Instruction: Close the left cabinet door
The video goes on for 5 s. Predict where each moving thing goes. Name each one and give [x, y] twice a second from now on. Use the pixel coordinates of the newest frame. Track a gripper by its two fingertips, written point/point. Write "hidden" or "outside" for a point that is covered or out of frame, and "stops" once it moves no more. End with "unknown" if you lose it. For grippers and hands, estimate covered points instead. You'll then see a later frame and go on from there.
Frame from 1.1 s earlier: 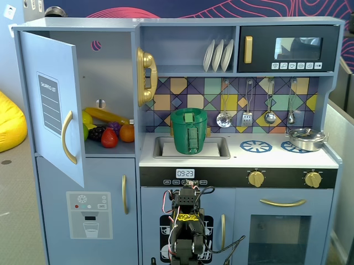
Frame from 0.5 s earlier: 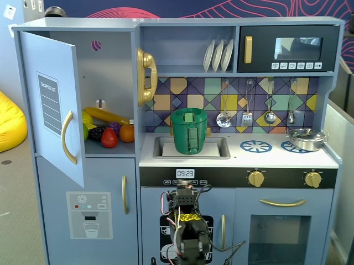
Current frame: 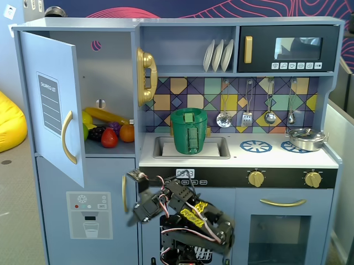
blue cabinet door with shopping list: [54, 104] [54, 104] [54, 104] [55, 103] [70, 99] [76, 95] [80, 93] stops
black robot gripper: [127, 225]/[131, 222] [86, 203]/[88, 197] [58, 185]/[60, 179] [52, 176]/[54, 169] [67, 159]/[71, 152] [88, 142]/[93, 136] [111, 144]/[116, 139] [144, 179]/[149, 176] [182, 212]/[186, 212] [185, 228]/[189, 228] [185, 229]/[189, 229]

